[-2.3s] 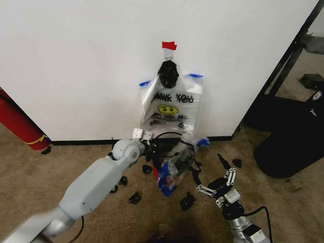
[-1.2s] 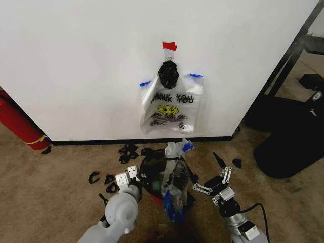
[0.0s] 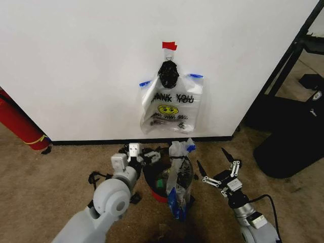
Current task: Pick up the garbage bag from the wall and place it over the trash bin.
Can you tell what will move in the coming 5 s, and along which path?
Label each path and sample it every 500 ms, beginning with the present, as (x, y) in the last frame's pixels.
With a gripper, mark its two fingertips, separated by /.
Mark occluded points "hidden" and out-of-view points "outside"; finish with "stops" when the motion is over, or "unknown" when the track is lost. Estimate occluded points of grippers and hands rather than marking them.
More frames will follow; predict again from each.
clear plastic bag with blue handles: (180, 178) (180, 177) (181, 177) (181, 178) (181, 178) (179, 177) (177, 177) (175, 176) stops
robot's left gripper: (140, 146)/(158, 145) (149, 132)/(172, 140) (172, 156)/(194, 167) (167, 156)/(183, 166) (167, 160)/(175, 163) (163, 167)/(163, 167) (159, 165)/(159, 165) (159, 165)/(159, 165) (156, 165)/(156, 165) (156, 166)/(156, 166) (155, 168)/(155, 168)
robot's right gripper: (221, 150)/(200, 162) (225, 147)/(203, 157) (245, 143)/(221, 147) (242, 146)/(219, 151) (236, 150)/(213, 156) (220, 155)/(201, 159) (199, 167)/(185, 166) (195, 166)/(181, 165) (188, 167)/(179, 167) (192, 169)/(179, 169) (188, 171)/(181, 171)

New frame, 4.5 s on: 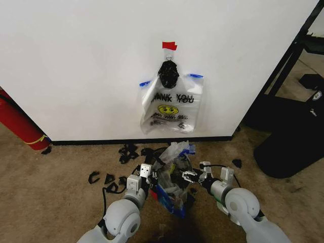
clear plastic bag with blue handles: (174, 178) (174, 178) (175, 176) (177, 170) (179, 165) (183, 165) (185, 166) (181, 167) (177, 169) (175, 170) (175, 171)
red trash bin with black rim: (168, 175) (168, 175) (172, 178) (178, 171) (183, 165) (187, 165) (189, 167) (185, 167) (181, 168) stops
robot's left gripper: (156, 166)/(156, 166) (155, 168)/(155, 168) (155, 167)/(155, 167) (153, 161)/(153, 161) (144, 163)/(144, 163) (146, 157)/(154, 160) (153, 140)/(170, 152) (161, 142)/(176, 160) (160, 133)/(171, 149) (159, 133)/(172, 146) (162, 133)/(167, 138)
robot's right gripper: (192, 169)/(179, 169) (188, 171)/(181, 171) (187, 169)/(187, 169) (199, 165)/(199, 165) (202, 163)/(202, 163) (207, 162)/(206, 162) (208, 164)/(208, 164) (204, 162)/(203, 162) (199, 159)/(199, 159) stops

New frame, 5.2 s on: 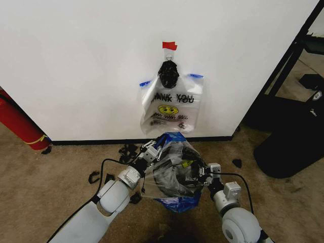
clear plastic bag with blue handles: (175, 171) (174, 171) (174, 172) (174, 171) (182, 164) (184, 159) (183, 157) (184, 156) (184, 155) (181, 156) (178, 158)
red trash bin with black rim: (180, 170) (179, 168) (178, 166) (177, 167) (185, 161) (188, 156) (189, 154) (189, 153) (189, 154) (185, 157) (182, 159)
robot's left gripper: (164, 135)/(165, 137) (154, 133)/(155, 133) (148, 136)/(148, 136) (141, 136)/(145, 138) (137, 144)/(153, 147) (153, 176)/(171, 177) (166, 184)/(182, 181) (175, 183)/(181, 182) (172, 183)/(172, 183) (152, 183)/(152, 183) (148, 183)/(148, 183)
robot's right gripper: (198, 160)/(198, 160) (197, 153)/(197, 153) (196, 154)/(196, 154) (197, 161)/(197, 161) (207, 161)/(207, 161) (209, 158)/(209, 158) (209, 156)/(209, 156) (210, 155)/(210, 155) (210, 155)/(210, 155) (203, 161)/(203, 161) (200, 161)/(200, 161)

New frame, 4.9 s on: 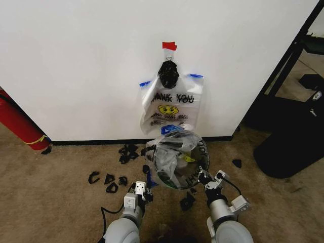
clear plastic bag with blue handles: (177, 158) (180, 157) (183, 155) (184, 153) (183, 155) (181, 168) (179, 175) (178, 174) (179, 171) (174, 160) (172, 159)
red trash bin with black rim: (181, 159) (184, 157) (187, 155) (189, 153) (188, 153) (182, 166) (177, 169) (177, 169) (179, 170) (174, 160) (172, 159)
robot's left gripper: (147, 183)/(147, 183) (134, 175)/(140, 177) (127, 164)/(144, 169) (132, 174)/(149, 183) (143, 164)/(159, 178) (130, 142)/(148, 149) (136, 149)/(152, 158) (134, 141)/(151, 150) (132, 140)/(148, 153) (161, 158)/(173, 161) (171, 170)/(173, 170)
robot's right gripper: (200, 161)/(200, 161) (205, 157)/(205, 157) (205, 157)/(205, 157) (207, 156)/(207, 156) (208, 156)/(208, 156) (203, 160)/(202, 160) (199, 162)/(199, 162) (194, 165)/(194, 165) (198, 164)/(198, 164) (195, 158)/(195, 158) (195, 156)/(195, 156)

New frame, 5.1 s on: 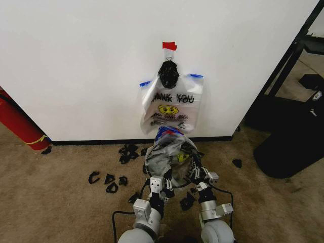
clear plastic bag with blue handles: (172, 159) (165, 162) (160, 164) (159, 165) (157, 165) (151, 166) (148, 167) (152, 163) (151, 163) (144, 168) (142, 171)
red trash bin with black rim: (172, 159) (165, 161) (161, 162) (159, 163) (157, 162) (152, 162) (149, 162) (153, 159) (152, 159) (145, 164) (143, 166)
robot's left gripper: (170, 170)/(170, 170) (165, 164)/(165, 164) (165, 166)/(165, 166) (163, 165)/(163, 165) (155, 164)/(156, 164) (147, 159)/(147, 159) (149, 151)/(149, 151) (150, 156)/(150, 156) (155, 152)/(155, 152) (146, 146)/(146, 146) (143, 146)/(143, 146)
robot's right gripper: (194, 156)/(194, 156) (185, 157)/(185, 157) (182, 155)/(182, 155) (180, 156)/(180, 156) (183, 154)/(183, 154) (172, 155)/(172, 155) (170, 155)/(169, 155) (178, 150)/(178, 150) (173, 152)/(173, 152) (166, 157)/(166, 157) (163, 162)/(163, 162)

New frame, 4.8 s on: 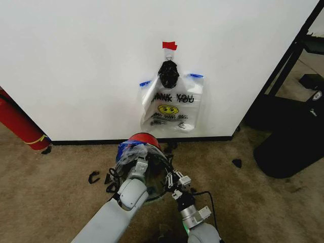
clear plastic bag with blue handles: (143, 171) (142, 172) (141, 172) (140, 173) (141, 170) (157, 159) (168, 156) (173, 156) (173, 155) (172, 155) (170, 154)
red trash bin with black rim: (143, 167) (143, 166) (142, 165) (141, 165) (142, 165) (158, 159) (168, 156) (173, 155) stops
robot's left gripper: (143, 144)/(143, 144) (150, 155)/(150, 155) (153, 162)/(153, 162) (152, 157)/(152, 157) (146, 152)/(146, 152) (171, 168)/(172, 168) (152, 149)/(163, 160) (139, 163)/(152, 183) (139, 165)/(147, 176) (141, 171)/(142, 172) (134, 172)/(134, 172)
robot's right gripper: (164, 161)/(164, 161) (167, 157)/(167, 157) (165, 158)/(165, 158) (161, 161)/(161, 161) (164, 159)/(164, 159) (177, 155)/(177, 155) (187, 155)/(187, 155) (192, 155)/(192, 155) stops

